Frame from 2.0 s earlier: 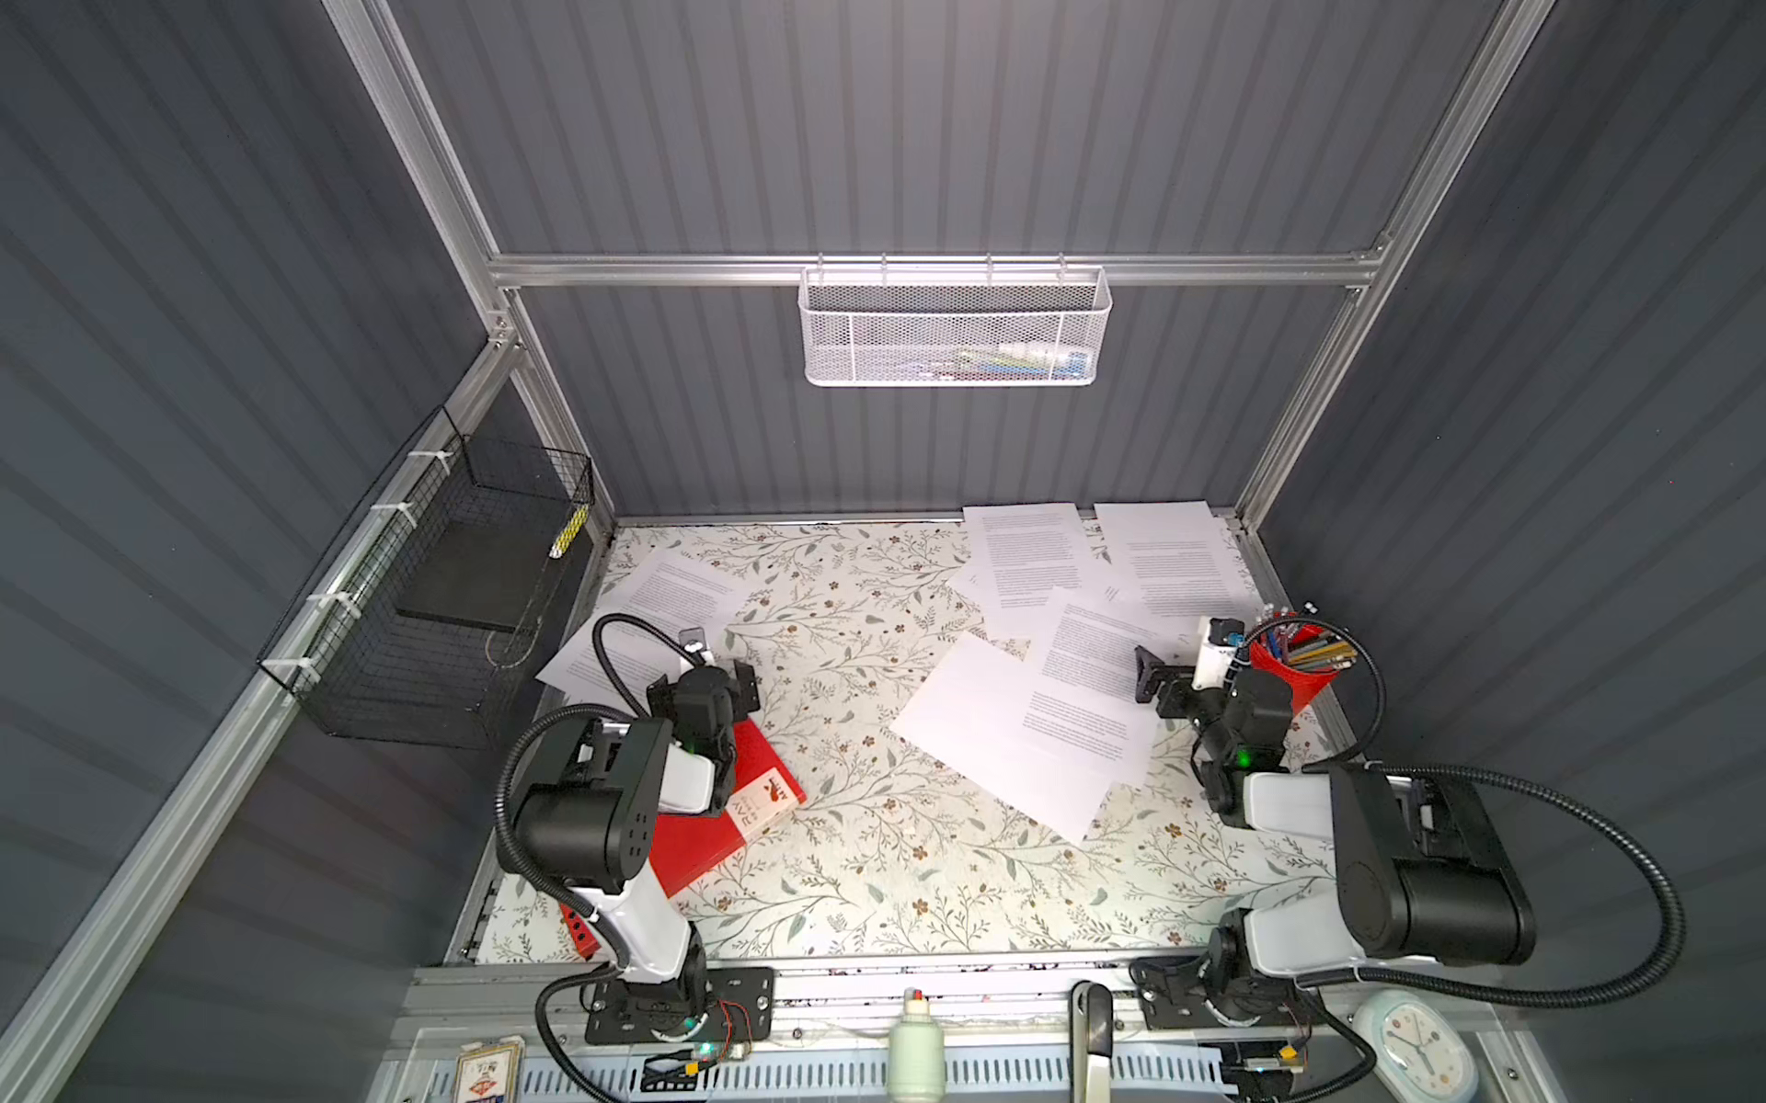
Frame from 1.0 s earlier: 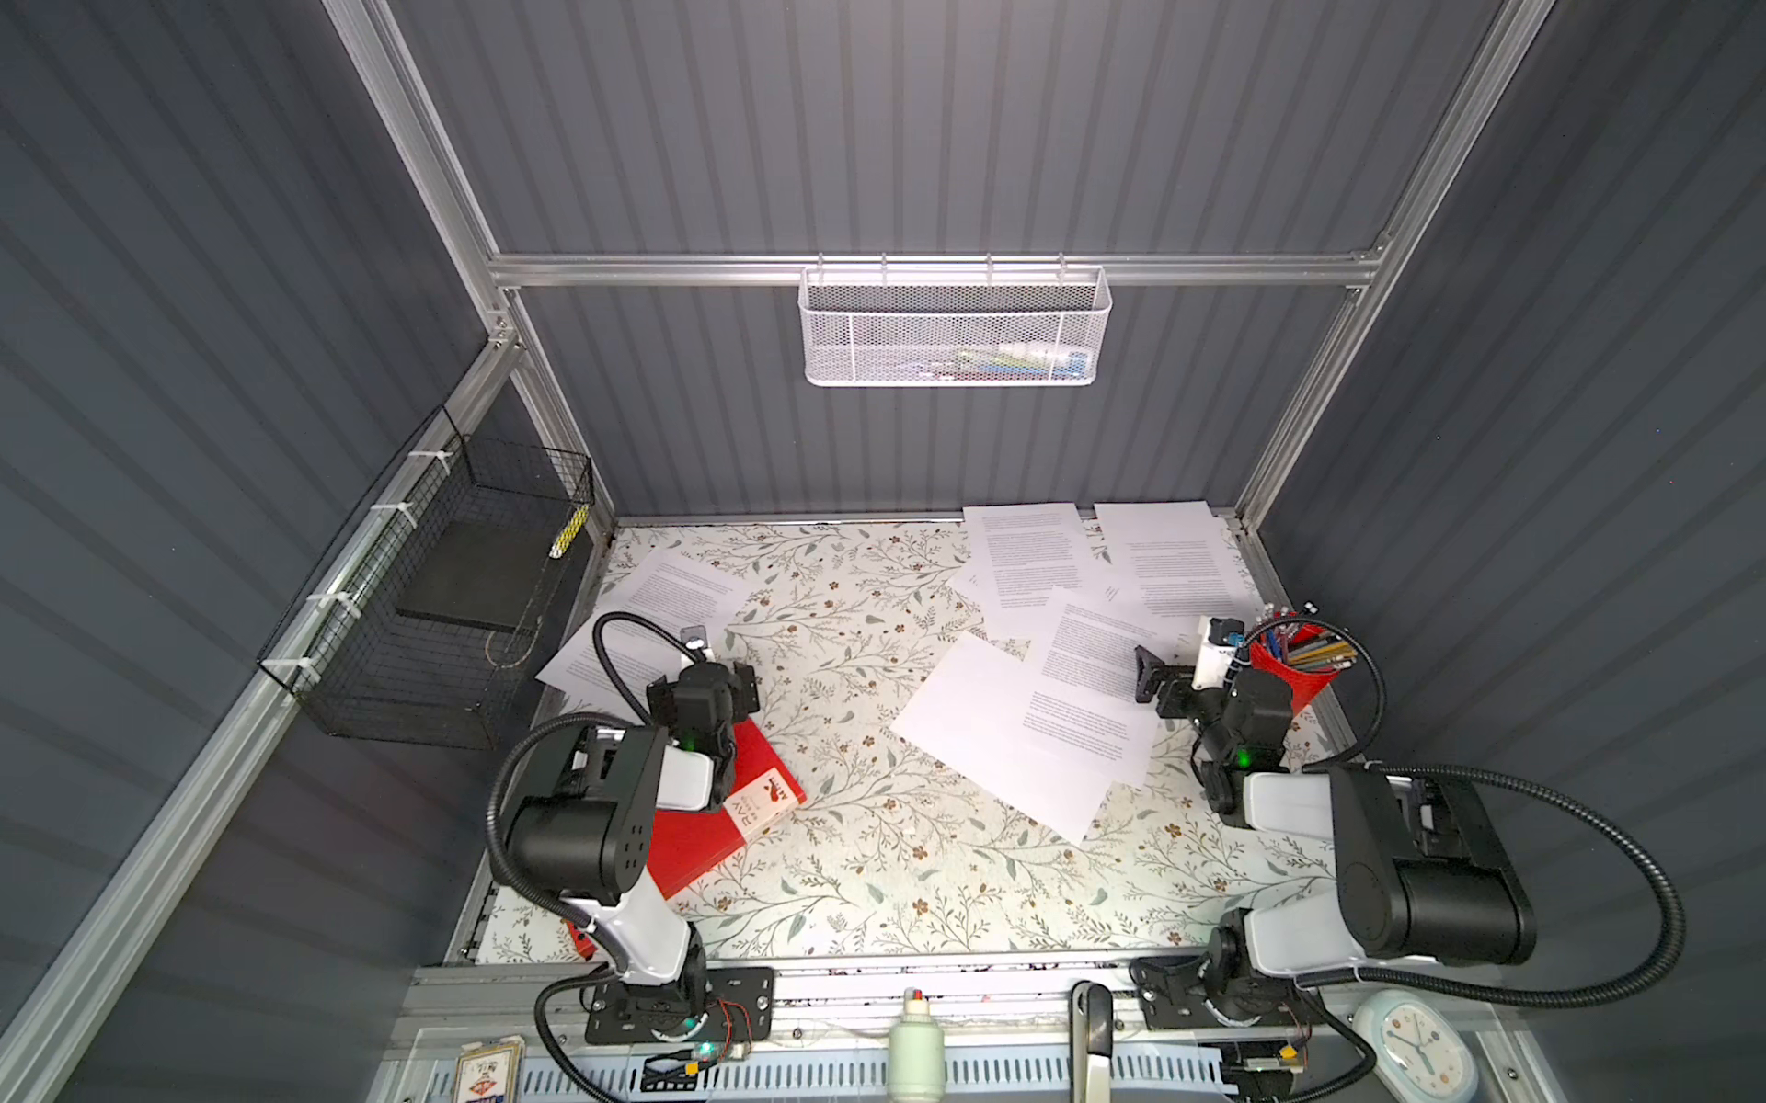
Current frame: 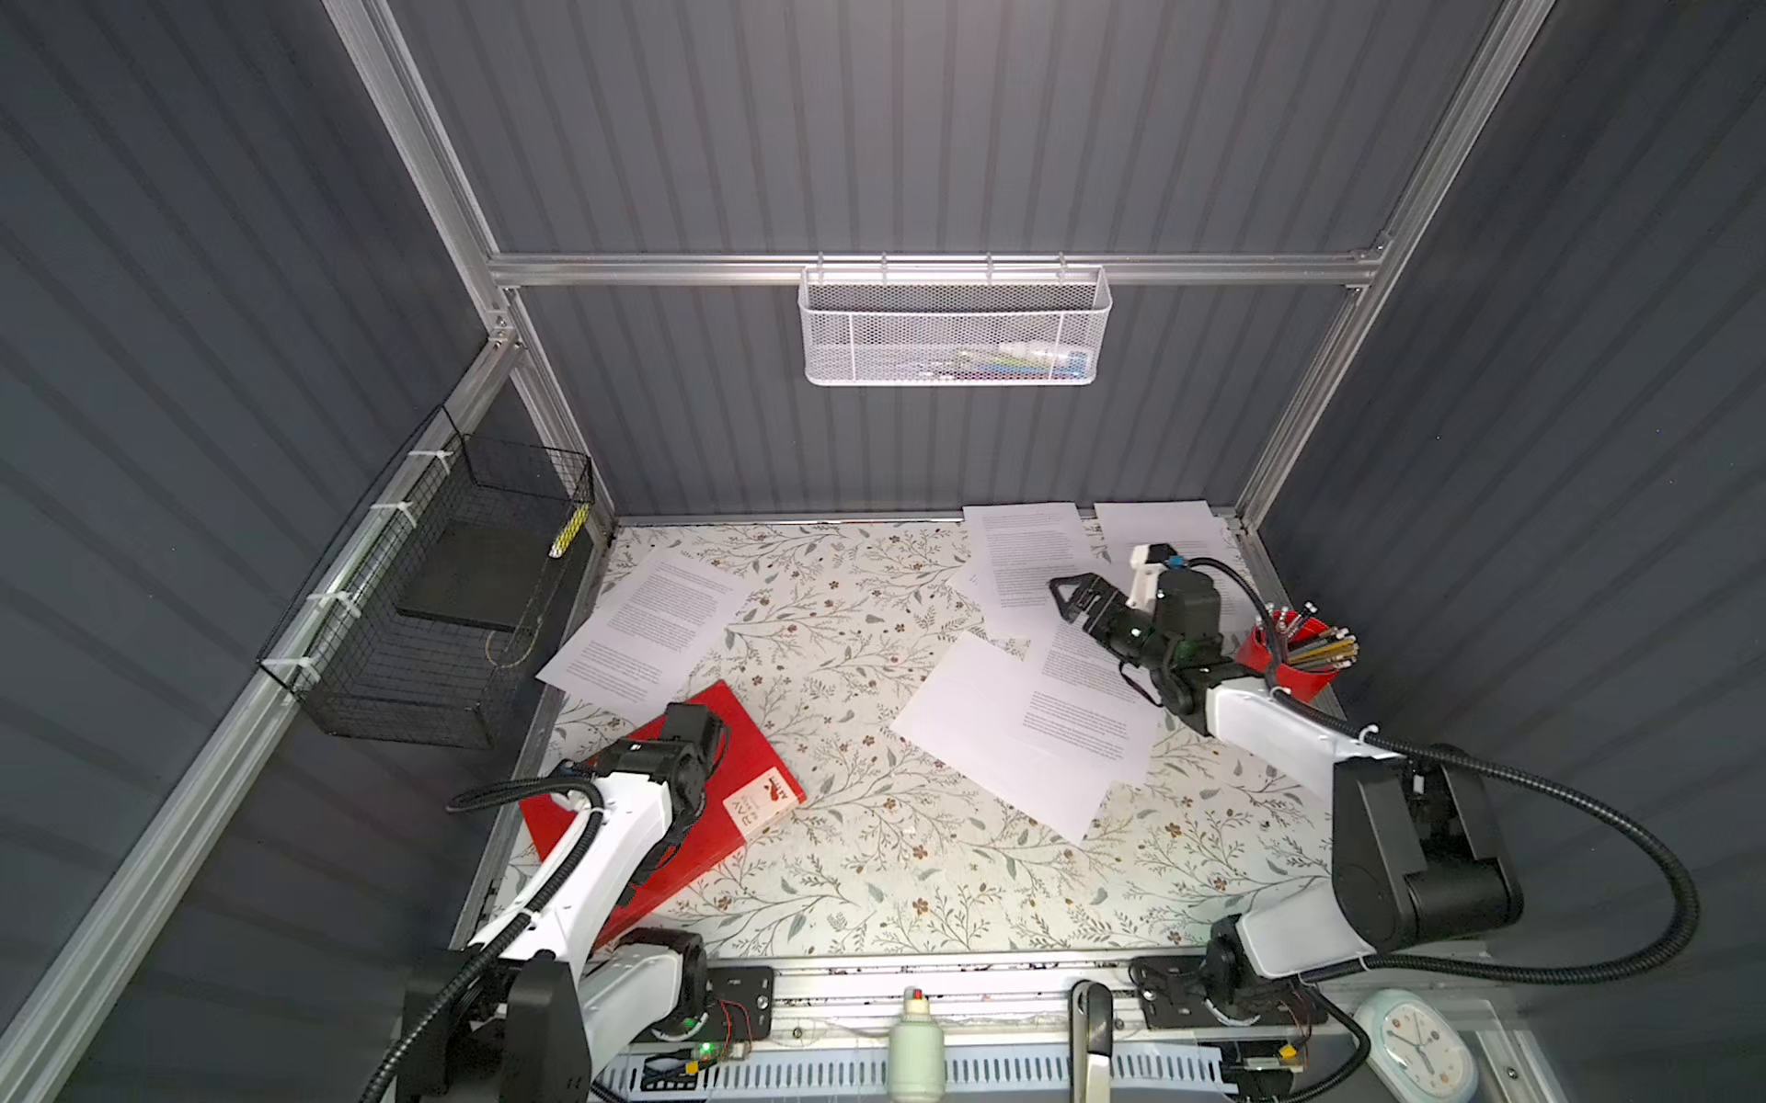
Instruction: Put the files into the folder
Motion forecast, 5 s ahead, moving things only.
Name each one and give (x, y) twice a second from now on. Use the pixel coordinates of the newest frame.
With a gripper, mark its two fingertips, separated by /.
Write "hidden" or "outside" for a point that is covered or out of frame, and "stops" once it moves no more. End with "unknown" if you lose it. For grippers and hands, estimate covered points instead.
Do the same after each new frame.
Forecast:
red folder with black interior: (662, 805) (662, 805) (662, 805) (662, 805) (662, 805) (662, 805) (662, 805) (662, 805) (662, 805) (674, 798) (711, 775)
robot's left gripper: (597, 885)/(646, 817) (587, 924)/(616, 847) (603, 934)/(625, 859) (648, 908)/(680, 837) (668, 878)/(695, 810) (706, 756)/(745, 704) (613, 803)/(658, 744) (594, 856)/(646, 796) (603, 847)/(655, 789) stops
robot's right gripper: (1053, 585)/(1092, 614) (964, 642)/(1004, 663) (945, 648)/(982, 668) (941, 647)/(976, 670) (943, 646)/(978, 668) (951, 640)/(987, 663) (922, 633)/(956, 652) (814, 713)/(831, 712) (794, 759)/(808, 758) (774, 760)/(783, 760) (773, 765)/(775, 765)

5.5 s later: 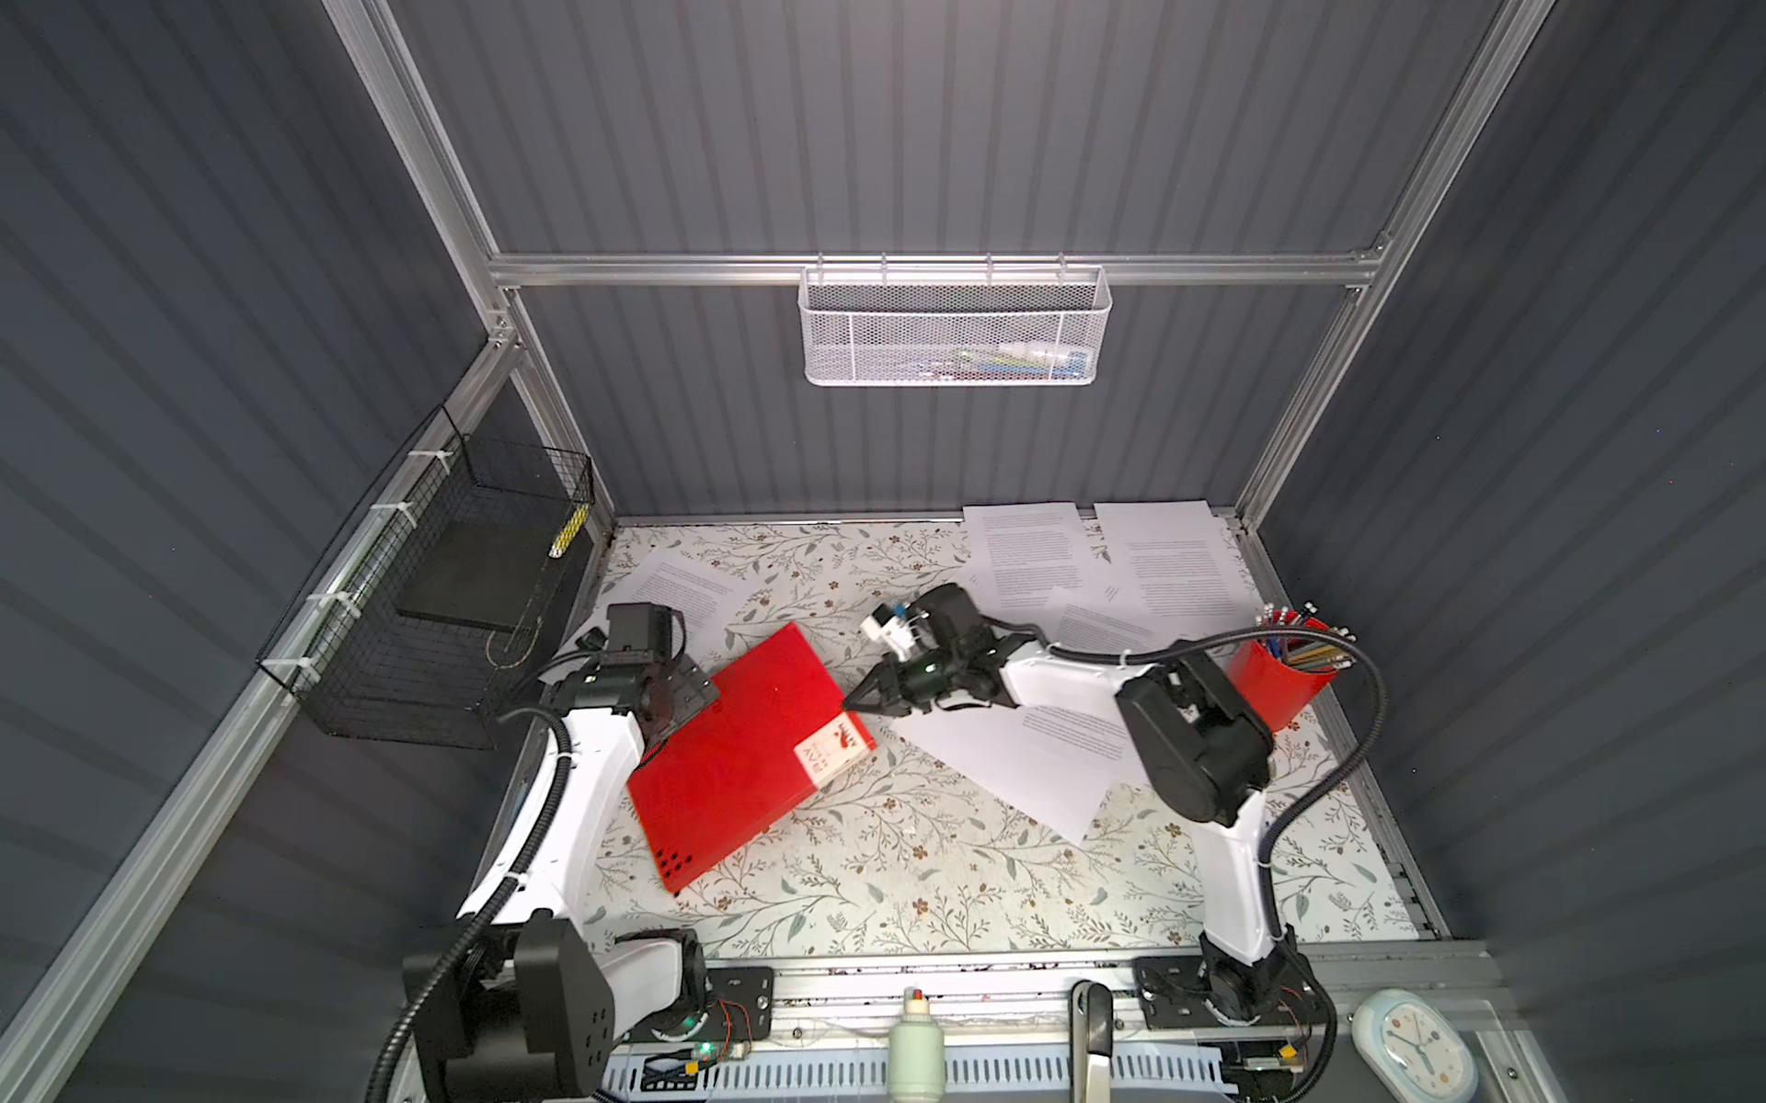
red folder with black interior: (748, 753) (827, 725) (892, 703) (897, 701) stops
blank white paper sheet: (1015, 736) (1015, 736) (1015, 738) (1014, 747) (1006, 771) (993, 808) stops
robot's left gripper: (627, 743)/(689, 693) (661, 742)/(727, 702) (723, 751)/(785, 715) (774, 763)/(821, 715) (784, 708)/(835, 670) (801, 687)/(853, 654) (781, 719)/(837, 687) (738, 773)/(802, 747) (731, 773)/(797, 743) (695, 821)/(758, 780) (809, 739)/(864, 709)
robot's right gripper: (845, 706)/(846, 706) (966, 679)/(967, 680) (1007, 653)/(1056, 677) (953, 624)/(995, 631) (955, 670)/(997, 678) (961, 675)/(1003, 686) (958, 665)/(999, 677) (958, 665)/(1000, 678) (963, 663)/(1005, 677) (965, 659)/(1007, 673) (975, 649)/(1019, 665)

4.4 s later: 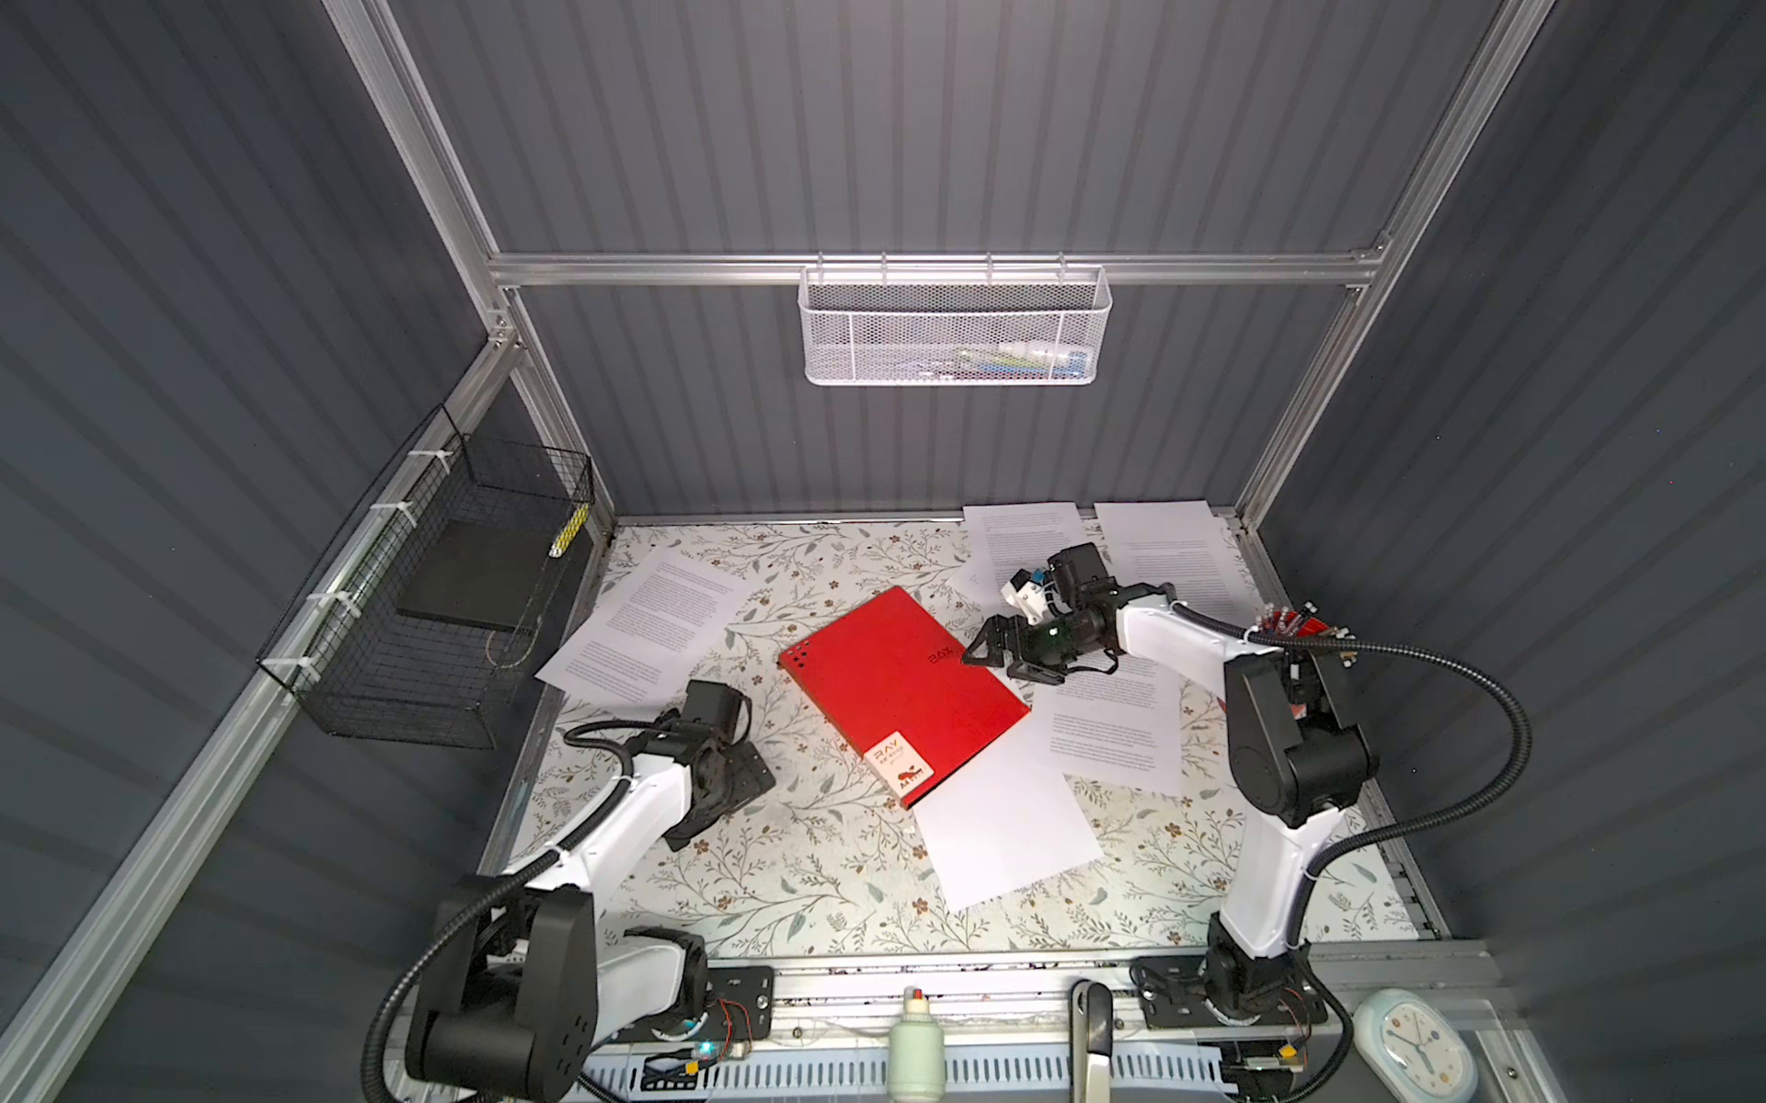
red folder with black interior: (902, 692) (902, 692) (902, 692) (919, 684) (930, 678) (930, 678) (927, 667) (924, 656) stops
blank white paper sheet: (993, 808) (993, 808) (993, 808) (966, 805) (958, 802) (952, 802) (946, 798) stops
robot's left gripper: (693, 825)/(756, 784) (791, 740)/(848, 711) (833, 742)/(882, 708) (840, 706)/(893, 682) (849, 692)/(902, 675) (850, 689)/(903, 673) (849, 681)/(902, 665) (849, 676)/(901, 658) (846, 672)/(897, 652) (849, 671)/(899, 651) (823, 672)/(881, 655)
robot's right gripper: (964, 660)/(1006, 674) (976, 652)/(1019, 668) (964, 649)/(1006, 665) (950, 663)/(986, 677) (958, 657)/(1003, 670) (955, 655)/(1000, 668) (956, 638)/(999, 654) (960, 608)/(982, 622) (968, 608)/(973, 613) stops

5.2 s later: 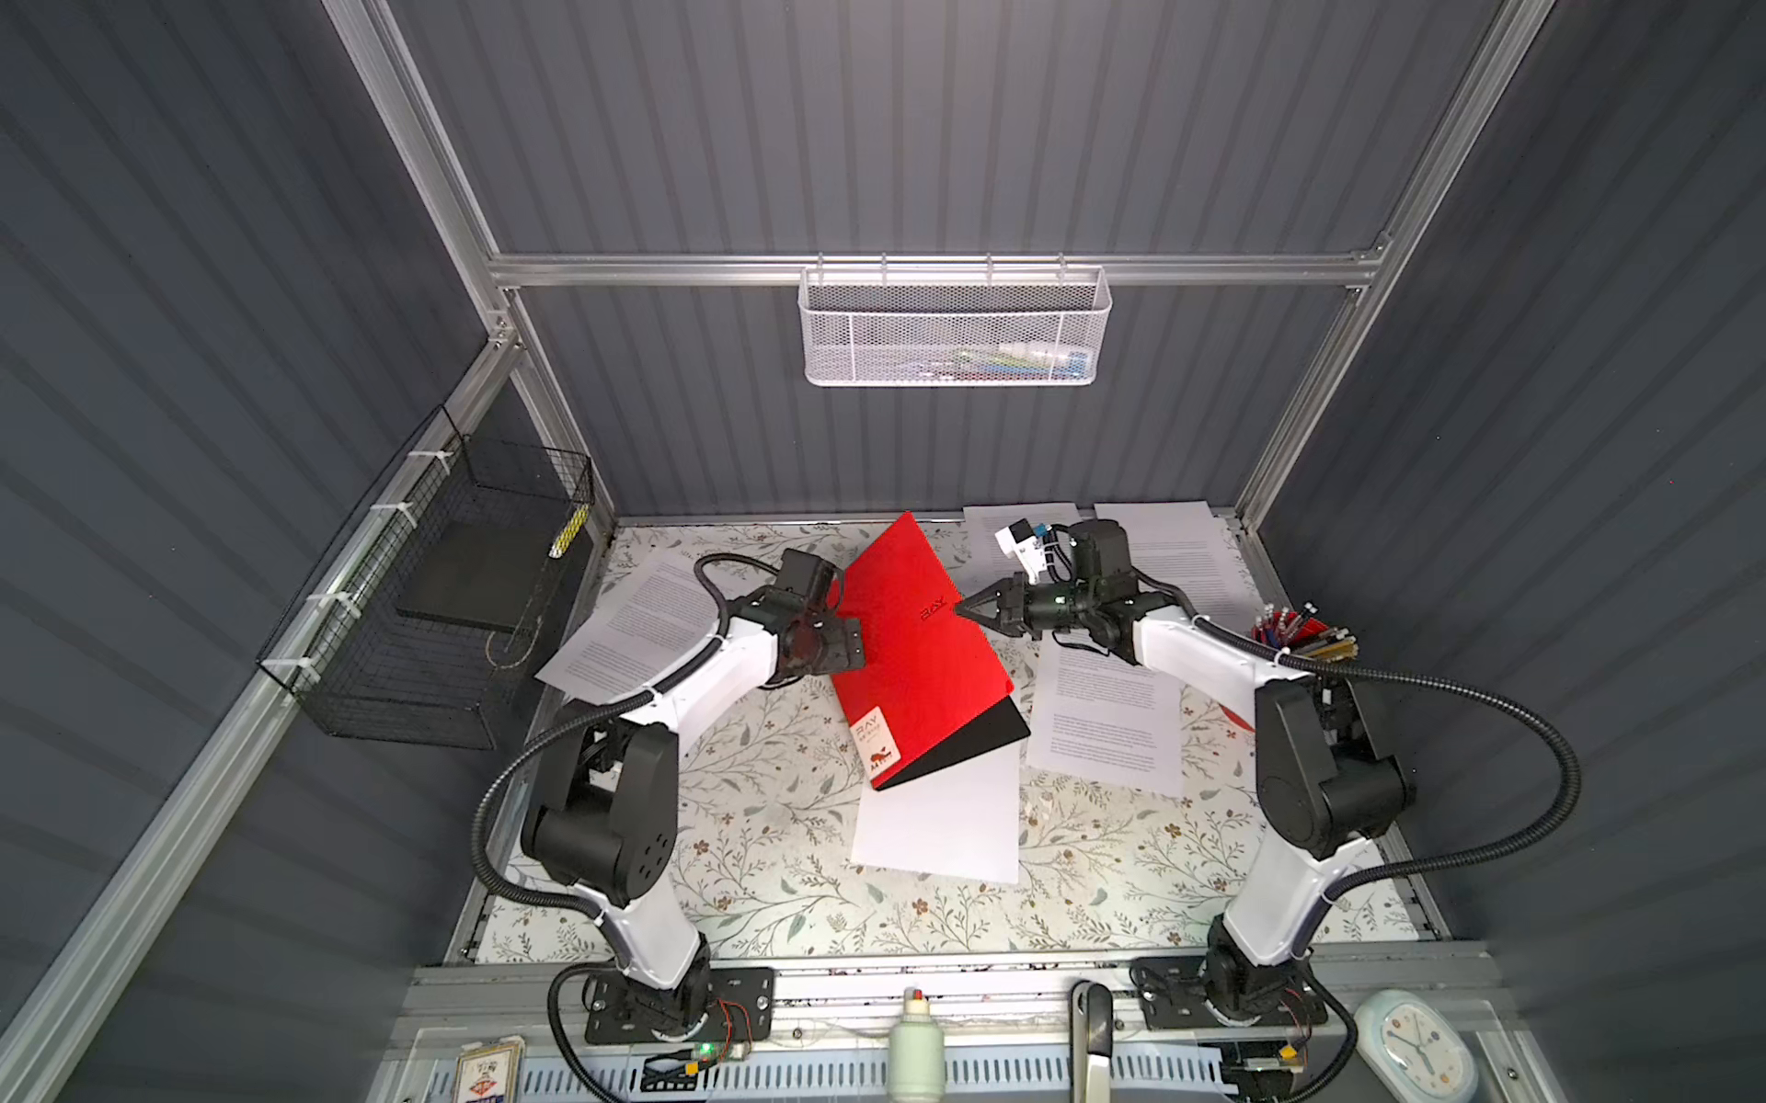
red folder with black interior: (922, 659) (940, 670) (960, 683) (973, 690) (967, 693) (928, 713) (897, 736) stops
robot's left gripper: (792, 662)/(852, 650) (767, 665)/(832, 654) (799, 685)/(859, 672) (797, 684)/(858, 672) (785, 679)/(848, 668) (723, 609)/(800, 596) (745, 610)/(820, 612) (689, 610)/(768, 614) (775, 677)/(841, 666) (838, 720)/(883, 703) (829, 747)/(874, 731)
robot's right gripper: (957, 610)/(958, 611) (972, 622)/(973, 622) (990, 643)/(991, 644) (1019, 641)/(1021, 641) (917, 631)/(937, 635) (810, 662)/(845, 665) (916, 623)/(950, 637) (926, 638)/(961, 653) (938, 686)/(979, 697) (918, 741)/(936, 744) (912, 736)/(921, 738)

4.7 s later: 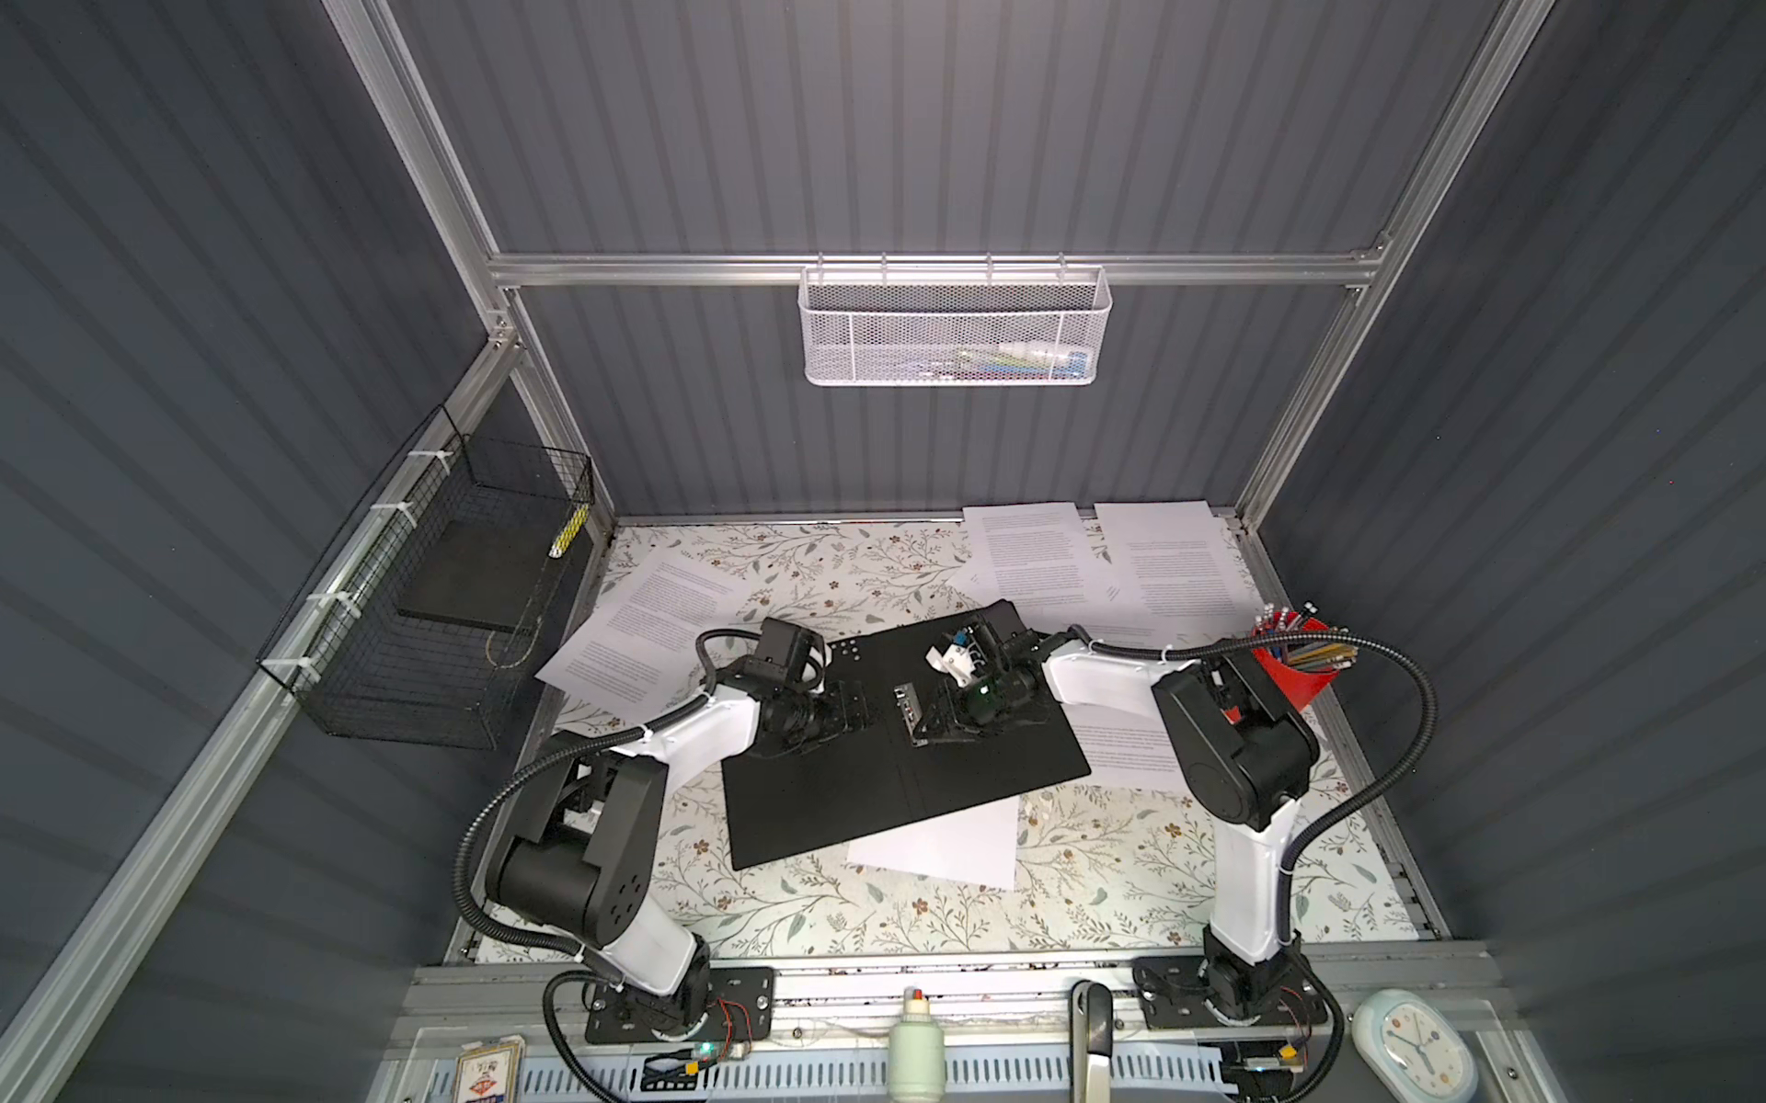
printed paper sheet: (646, 631) (646, 631) (646, 631) (646, 631) (646, 631) (646, 631) (646, 631) (648, 629) (668, 623) (752, 608) (803, 598)
robot's left gripper: (834, 734)/(879, 718) (828, 746)/(873, 730) (829, 743)/(873, 727) (825, 735)/(871, 721) (830, 730)/(875, 716) (829, 722)/(874, 708) (768, 697)/(832, 675) (671, 674)/(727, 642) (650, 662)/(704, 632) (724, 628)/(778, 607) (776, 617)/(831, 600)
robot's right gripper: (914, 736)/(929, 739) (912, 737)/(920, 739) (912, 742)/(915, 743) (916, 743)/(917, 744) (922, 736)/(929, 739) (925, 723)/(939, 729) (916, 727)/(947, 737) (921, 728)/(960, 739) (948, 716)/(987, 731) (956, 705)/(995, 723) (957, 690)/(997, 709)

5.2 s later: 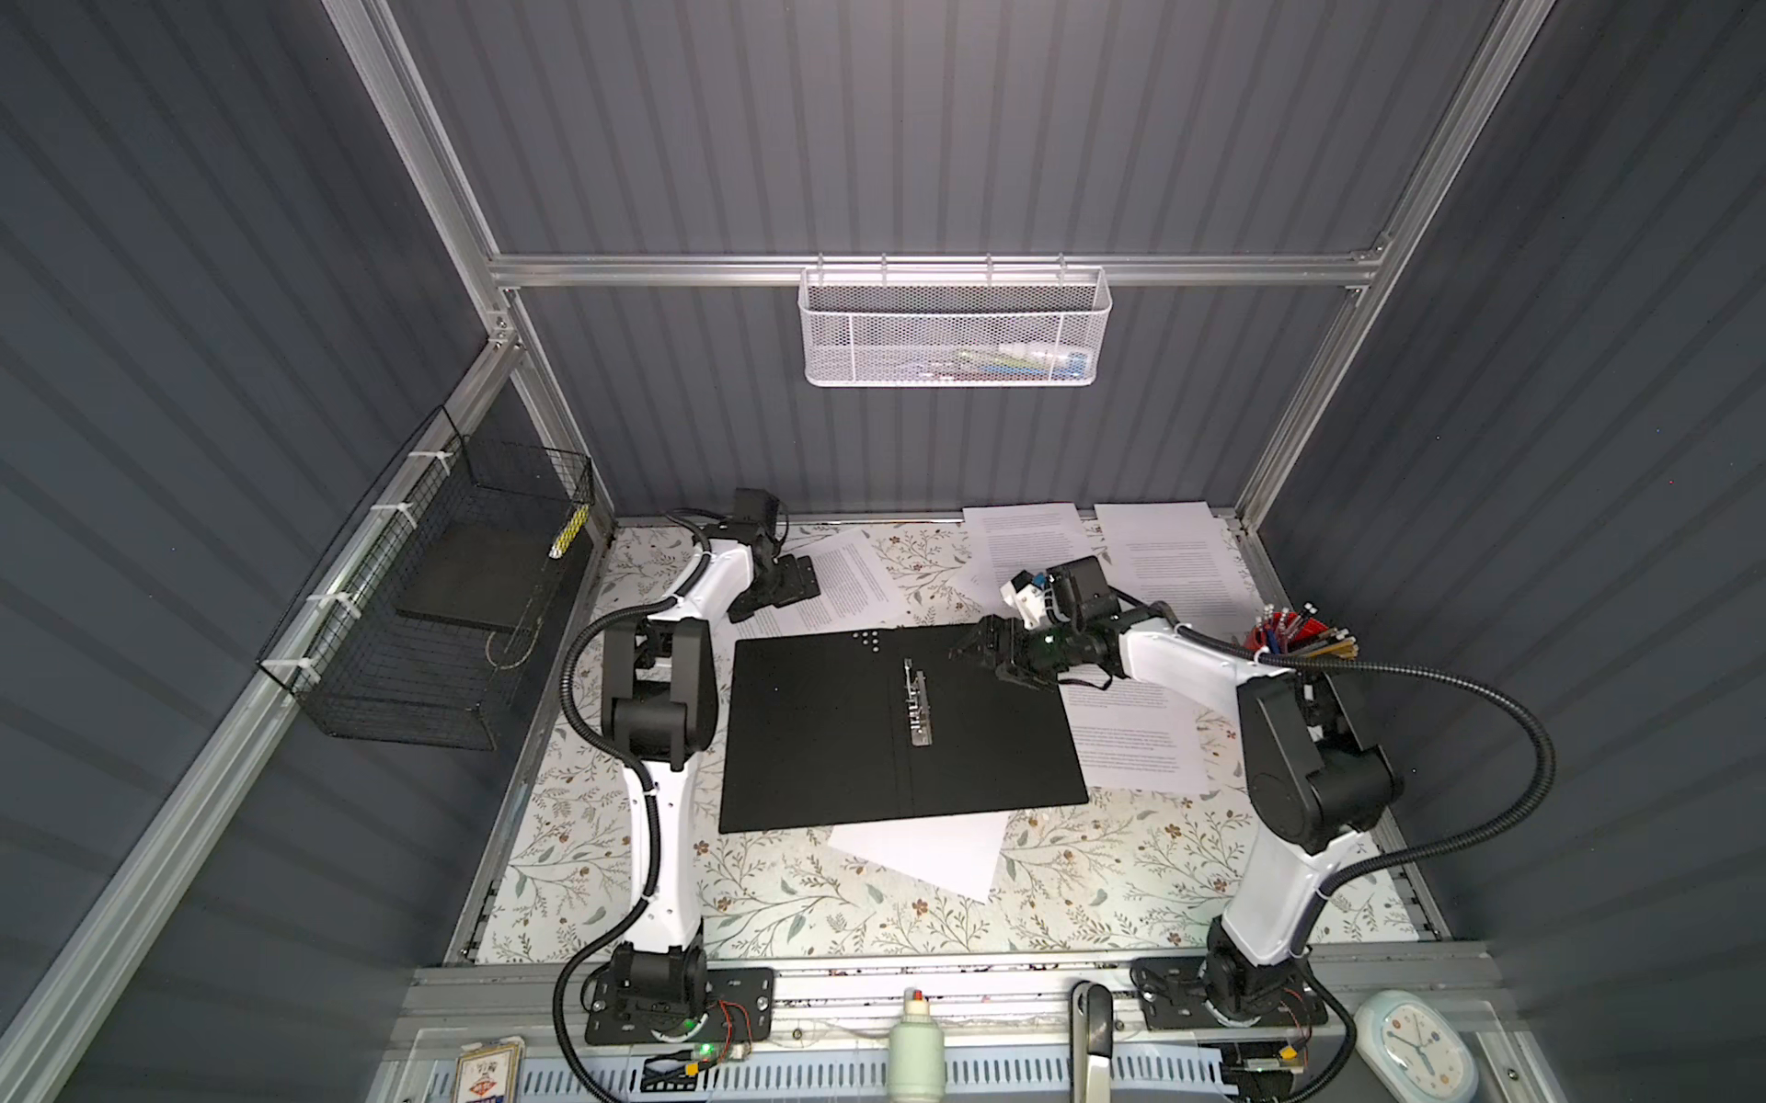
printed paper sheet: (803, 598) (806, 598) (825, 593) (836, 590) (839, 579) (842, 587) (842, 587) (853, 570) (933, 523) (966, 601) (959, 684)
robot's left gripper: (751, 609)/(807, 590) (733, 607)/(786, 587) (750, 601)/(801, 581) (764, 596)/(815, 577) (770, 594)/(820, 574) (770, 594)/(820, 573) (770, 593)/(819, 571) (763, 590)/(814, 566) (723, 572)/(785, 547) (726, 646)/(794, 630) (755, 670)/(822, 659)
robot's right gripper: (953, 654)/(995, 672) (928, 609)/(969, 631) (911, 592)/(950, 620) (893, 588)/(932, 617) (871, 582)/(906, 610) (879, 594)/(907, 619) (896, 595)/(907, 605) (913, 580)/(914, 581) (976, 486)/(977, 487) (995, 548)/(996, 548) (1036, 657)/(1037, 658)

